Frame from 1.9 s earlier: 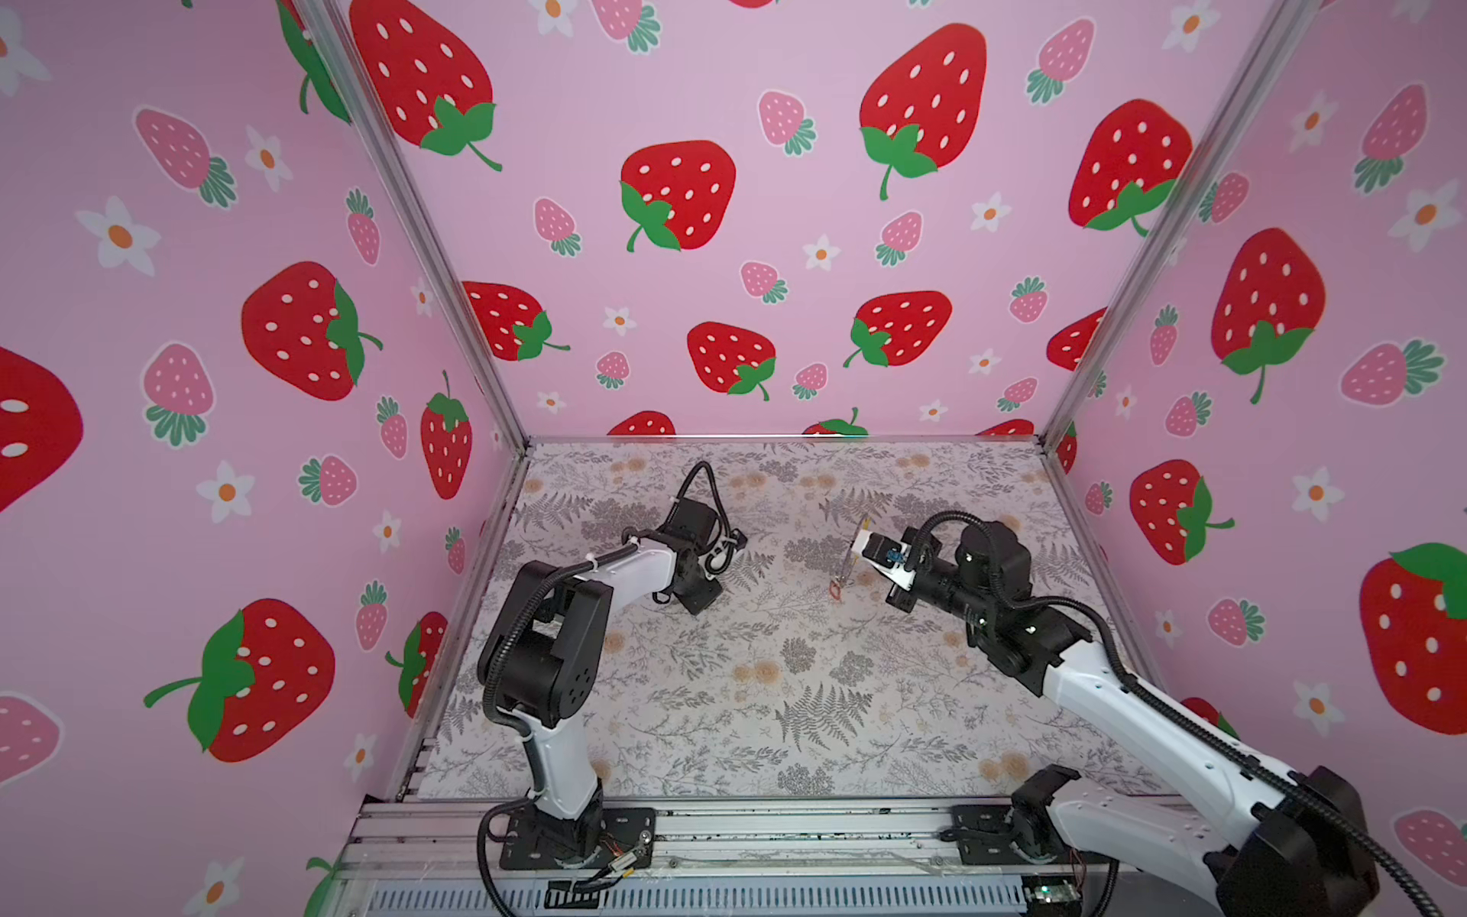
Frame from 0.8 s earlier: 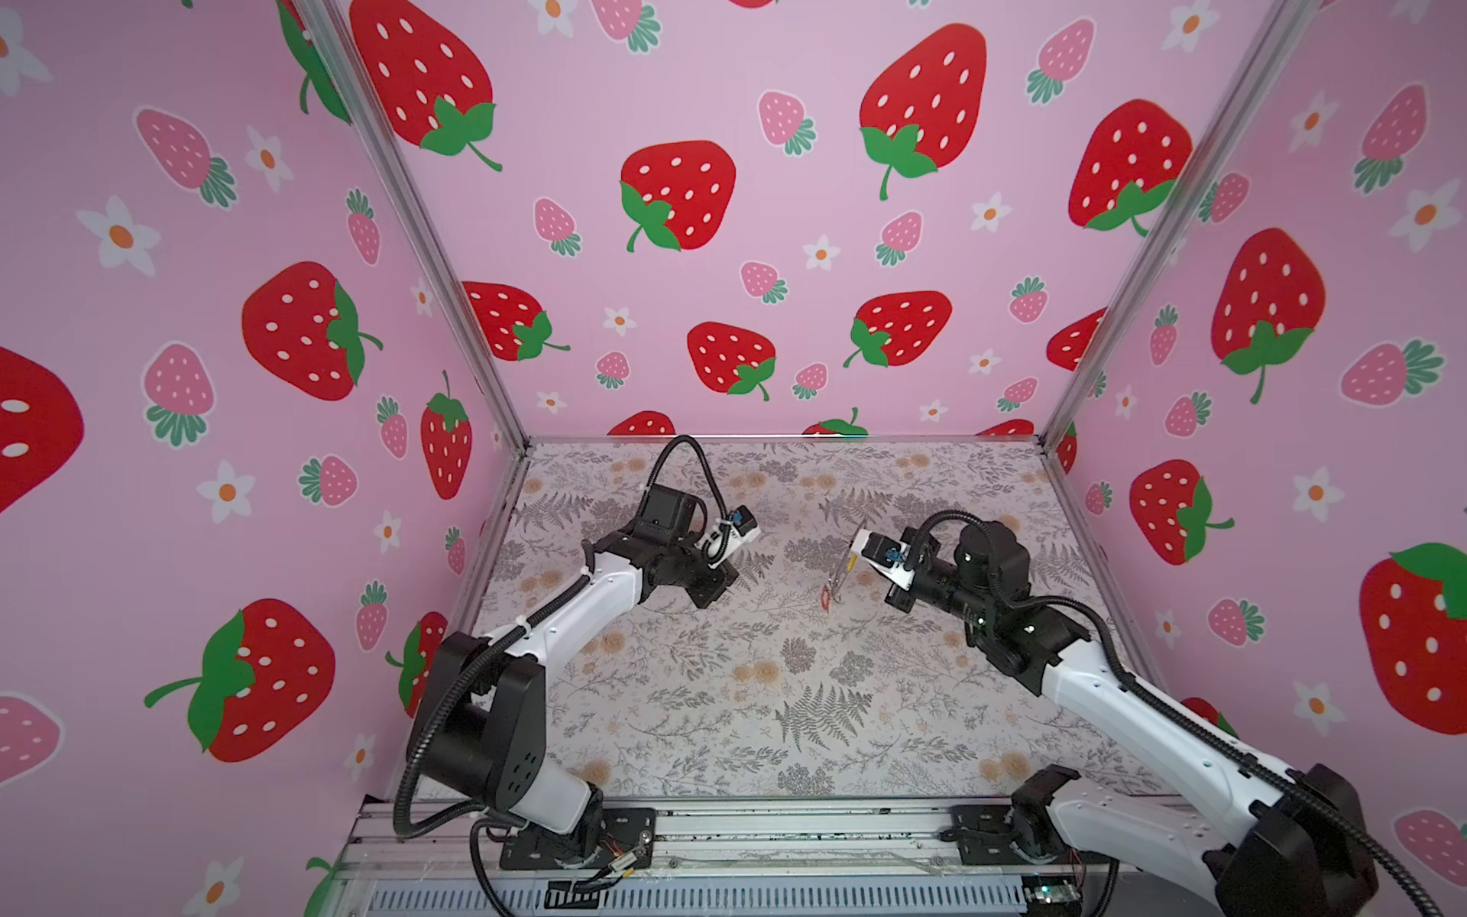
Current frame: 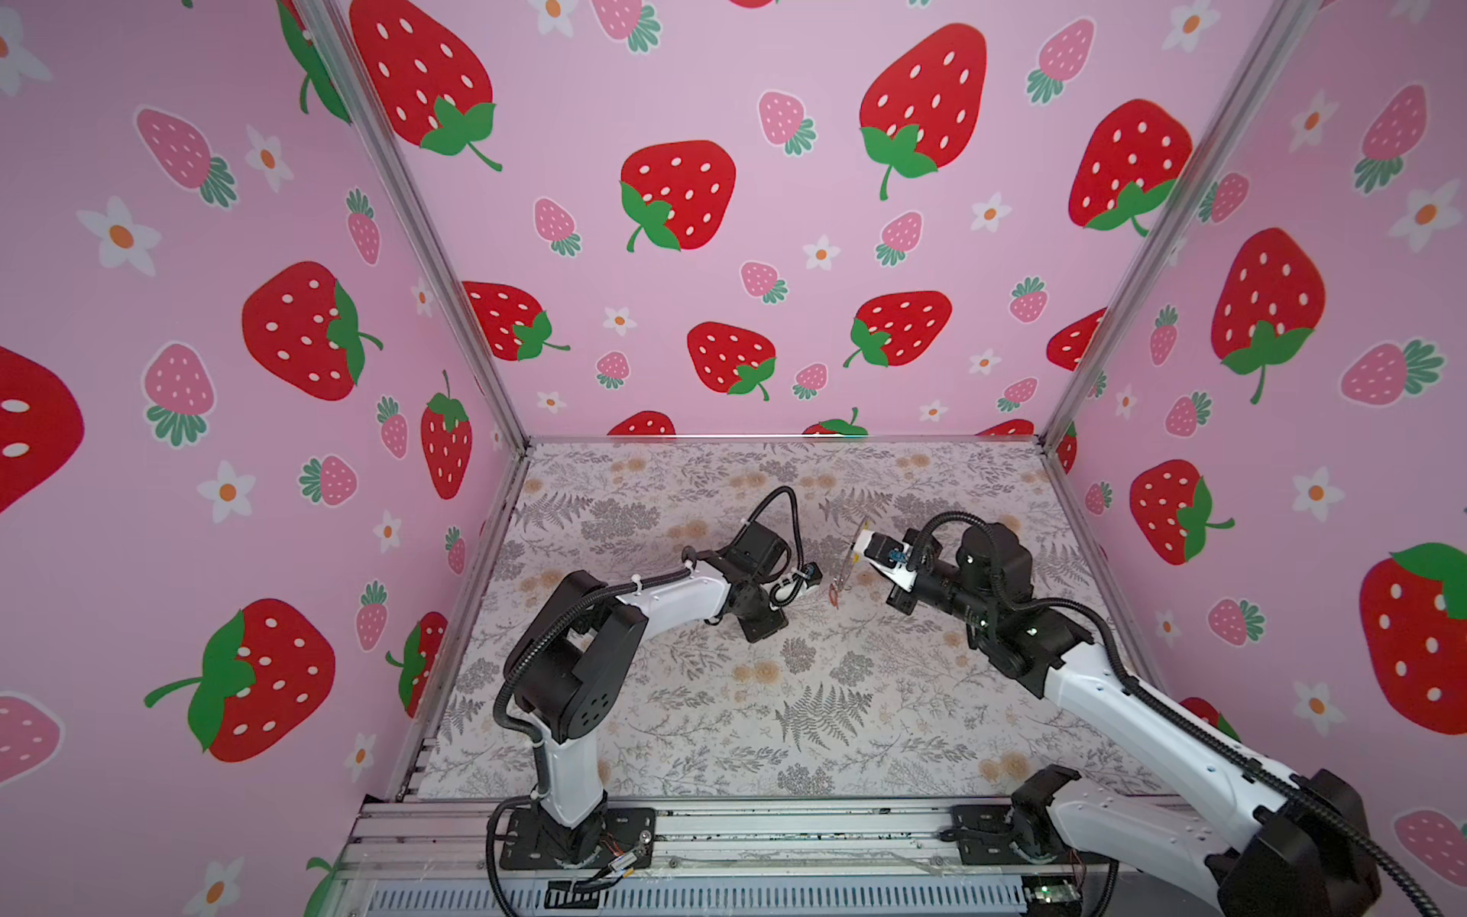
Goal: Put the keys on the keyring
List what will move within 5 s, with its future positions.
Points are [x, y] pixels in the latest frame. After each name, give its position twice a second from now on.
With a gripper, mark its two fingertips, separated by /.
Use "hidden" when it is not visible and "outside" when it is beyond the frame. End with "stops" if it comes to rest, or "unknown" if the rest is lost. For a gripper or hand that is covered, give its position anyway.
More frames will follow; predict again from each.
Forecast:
key with blue tag: hidden hidden hidden hidden hidden hidden hidden [794, 601] [805, 573] [816, 563] [825, 564]
robot's left gripper: [779, 610]/[780, 610] [776, 601]/[783, 613] [769, 591]/[777, 603] [771, 604]/[780, 615] [774, 601]/[782, 610] [774, 605]/[780, 611] [776, 609]/[776, 609] [784, 587]/[784, 587] [800, 552]/[800, 552] [816, 543]/[816, 543] [824, 549]/[824, 549]

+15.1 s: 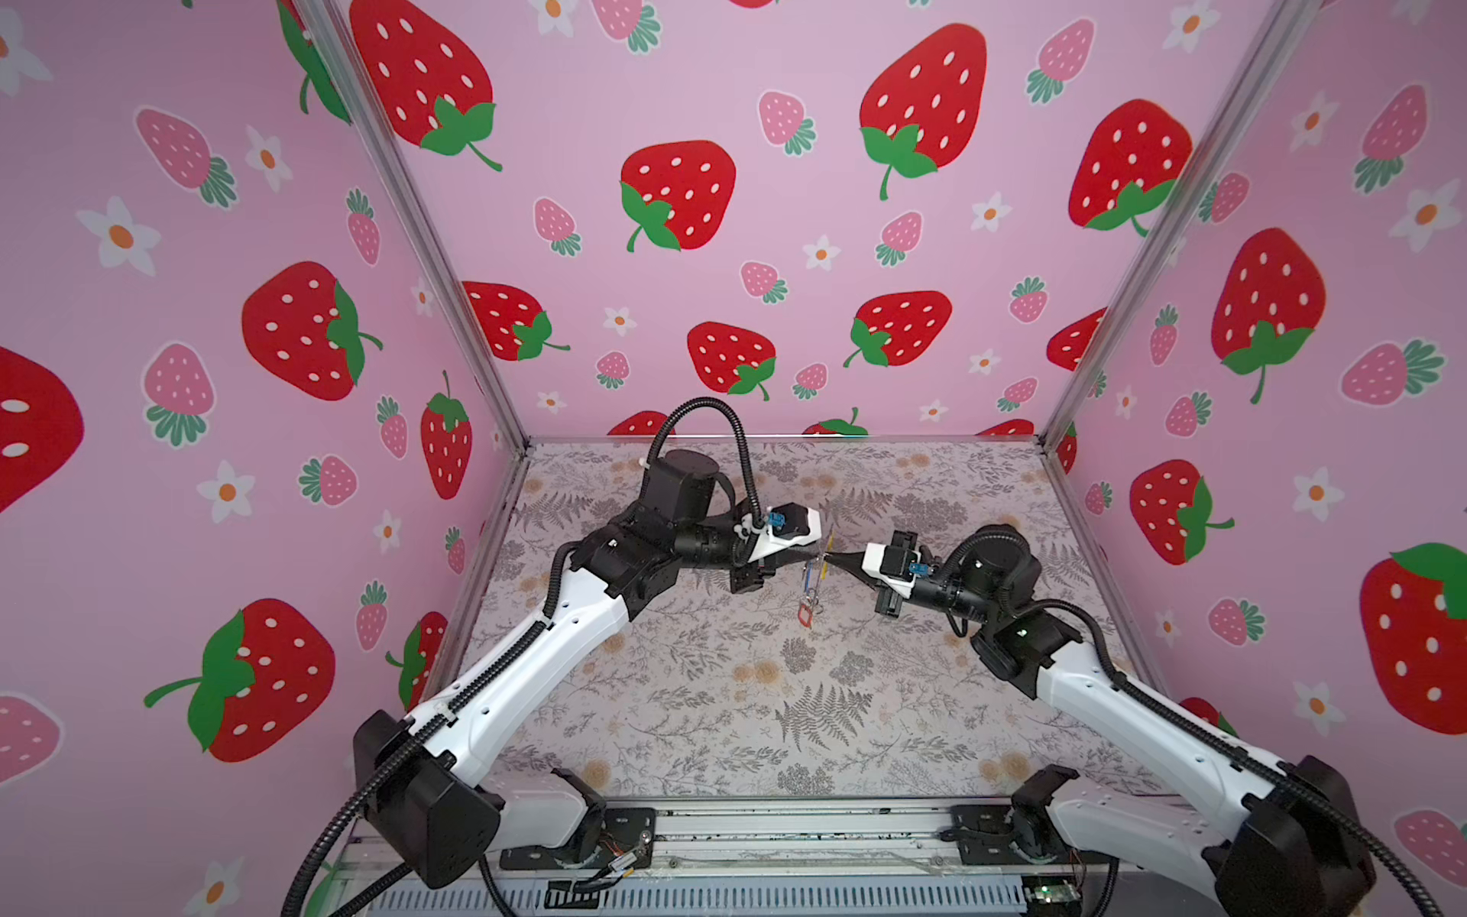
key with red tag: [805, 614] [802, 614] [802, 614] [795, 605] [800, 616] [794, 606] [794, 601] [802, 603] [806, 601] [813, 591] [812, 581]
robot's right gripper: [825, 557]/[825, 557] [823, 559]/[823, 559] [818, 563]/[822, 548] [828, 550]/[835, 528] [824, 551]/[829, 535] [821, 548]/[826, 533] [814, 550]/[817, 541] [816, 543]/[816, 543] [819, 537]/[819, 537] stops

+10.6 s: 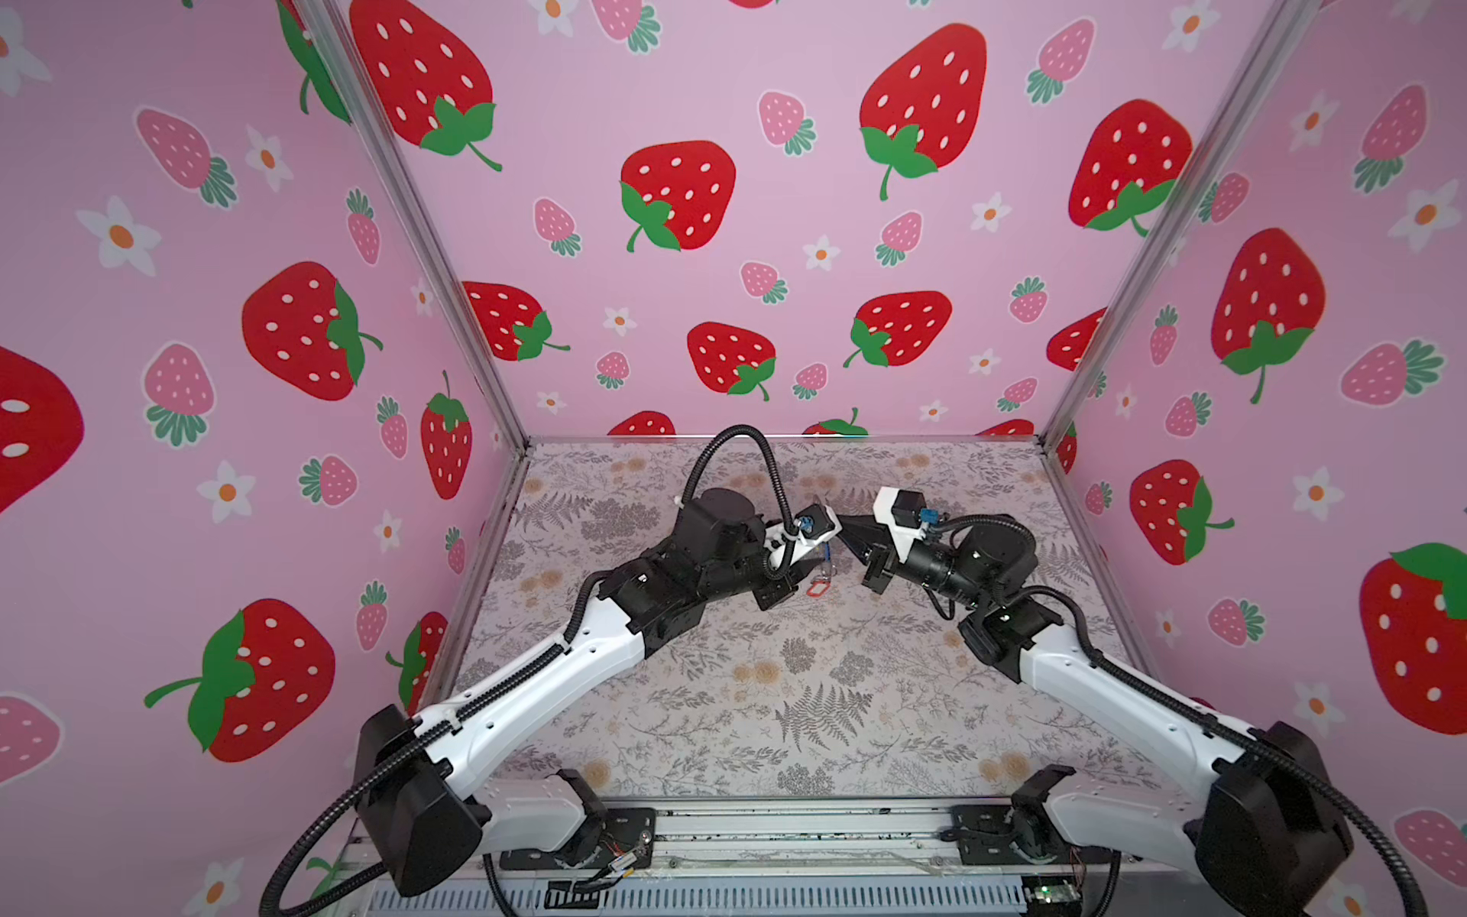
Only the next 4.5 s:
robot's left gripper: [812, 533]/[823, 555] [792, 518]/[801, 536] [809, 526]/[815, 541] [814, 532]/[814, 533] [815, 529]/[815, 529] [820, 524]/[820, 525] stops

